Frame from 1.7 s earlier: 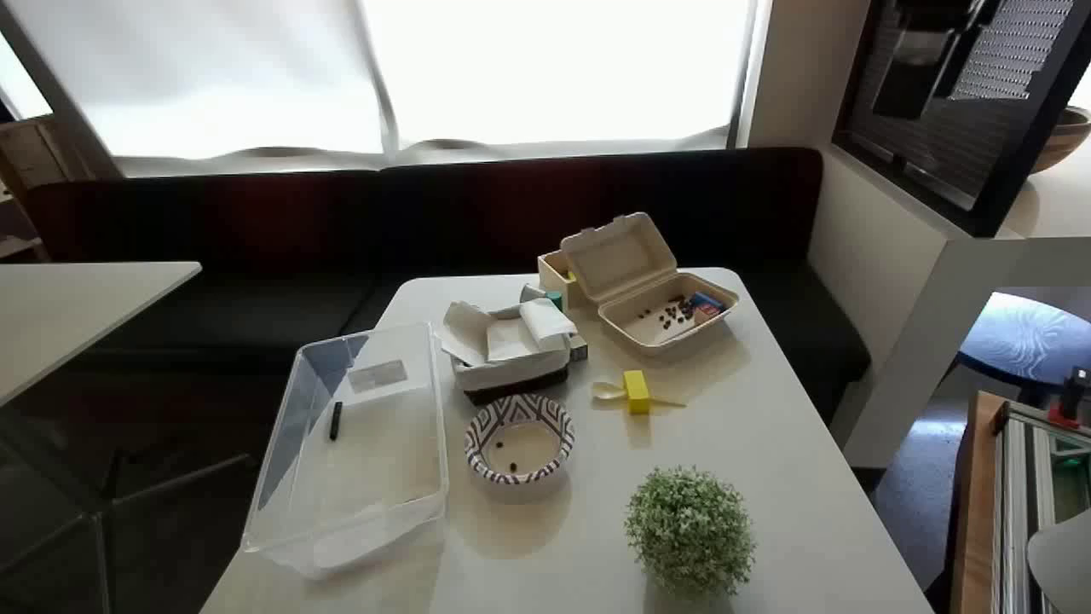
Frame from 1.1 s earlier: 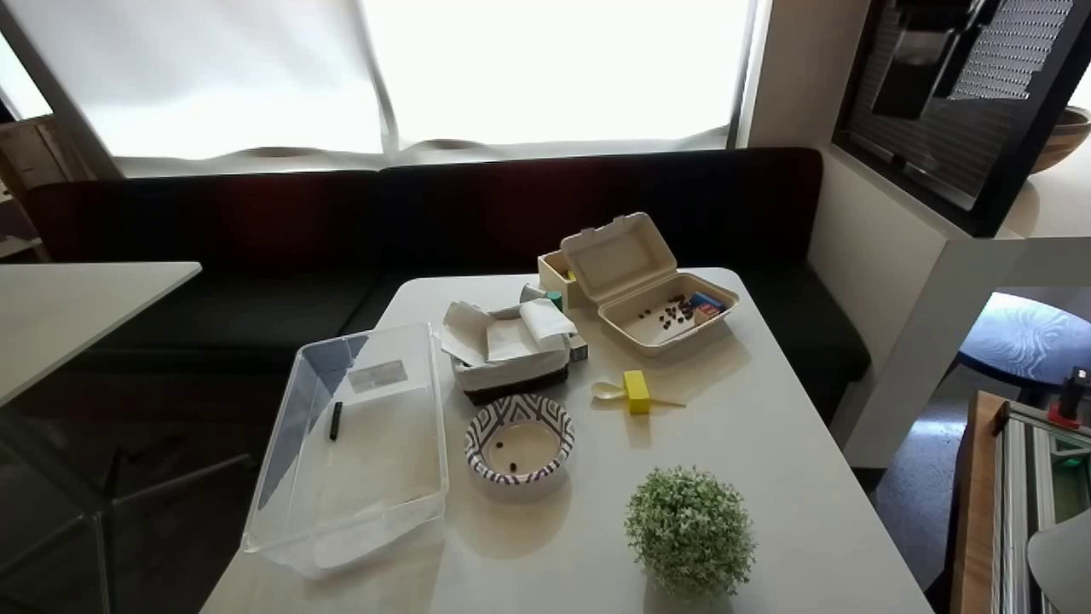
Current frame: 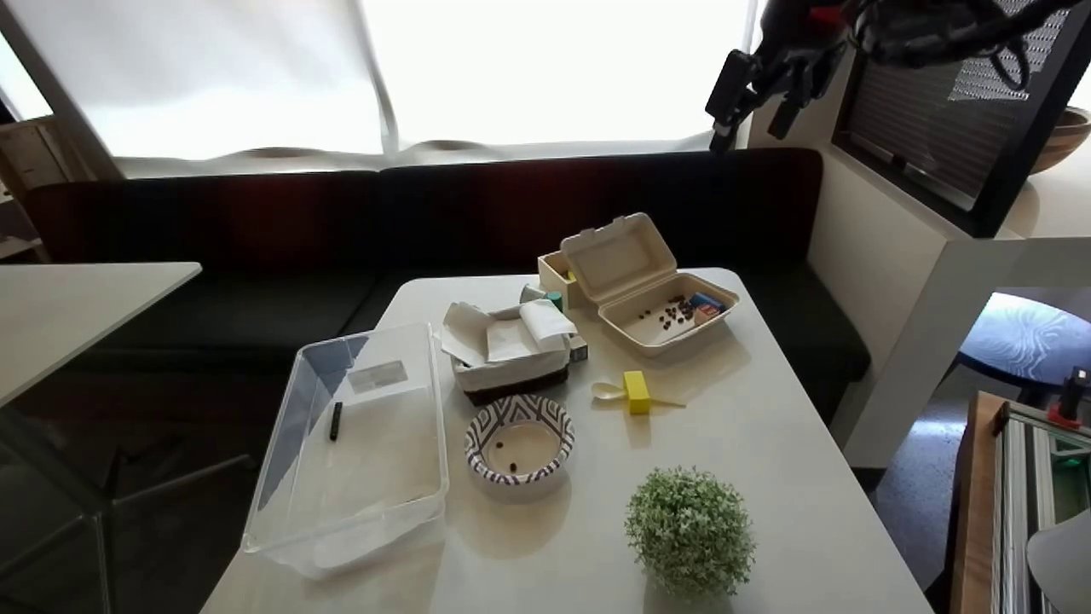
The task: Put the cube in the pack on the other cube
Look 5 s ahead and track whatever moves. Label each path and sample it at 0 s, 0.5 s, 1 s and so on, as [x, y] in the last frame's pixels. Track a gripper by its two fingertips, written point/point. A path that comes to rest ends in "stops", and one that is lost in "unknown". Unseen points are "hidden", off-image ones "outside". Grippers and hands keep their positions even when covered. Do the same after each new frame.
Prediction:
gripper: [774, 135]/[720, 153] [766, 174]/[717, 189] [758, 175]/[710, 190] [730, 220]/[686, 234] [725, 245]/[685, 260] [725, 262]/[686, 278] [729, 268]/[691, 285] [732, 288]/[697, 307] [726, 298]/[699, 314] [717, 304]/[696, 317] [717, 305]/[697, 317]

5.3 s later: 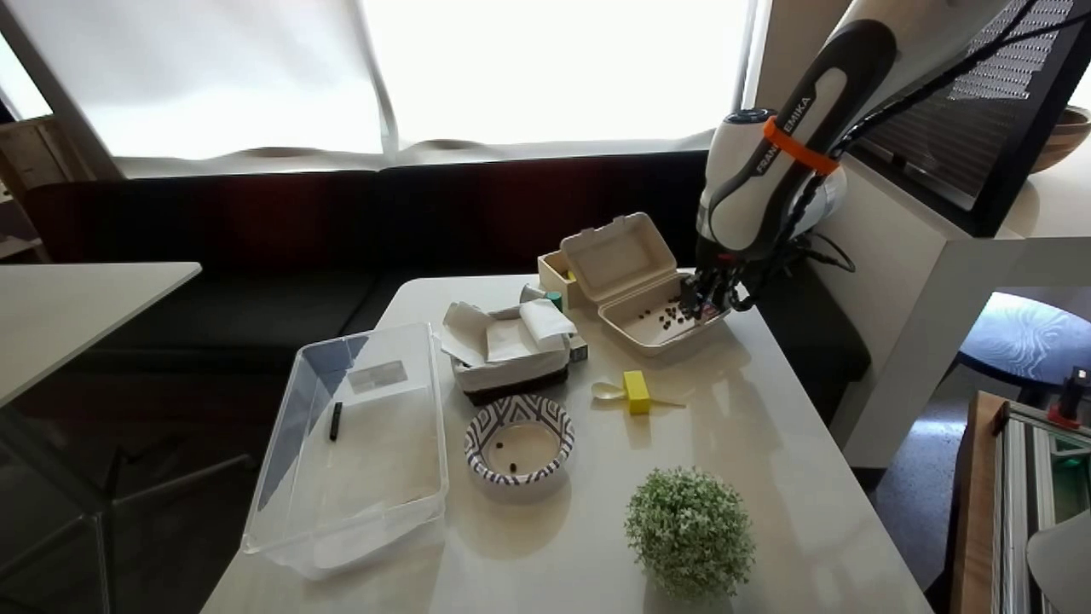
small pink wooden cube: [706, 314] [707, 316] [707, 311] [701, 298] [688, 294] [669, 289] [628, 281] [588, 281] [588, 289] [585, 301] [581, 316]
gripper: [716, 304]/[696, 316] [711, 309]/[696, 319] [709, 311]/[697, 318] [705, 295]/[693, 303] [680, 291]/[669, 299] [680, 290]/[669, 299] [628, 272]/[617, 281] [591, 279]/[580, 289] [592, 282]/[582, 291] [591, 298]/[582, 307] [585, 311]/[577, 321]

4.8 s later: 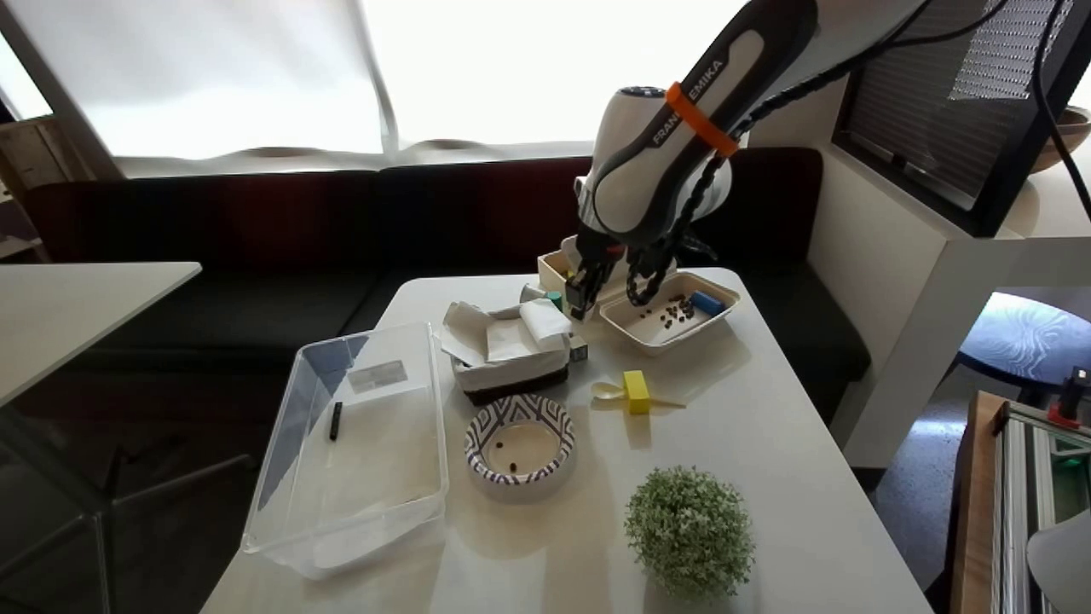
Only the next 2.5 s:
gripper: [587, 306]/[578, 316] [583, 318]/[575, 327] [576, 322]/[568, 332] [581, 315]/[564, 334] [596, 287]/[573, 314] [589, 237]/[564, 266]

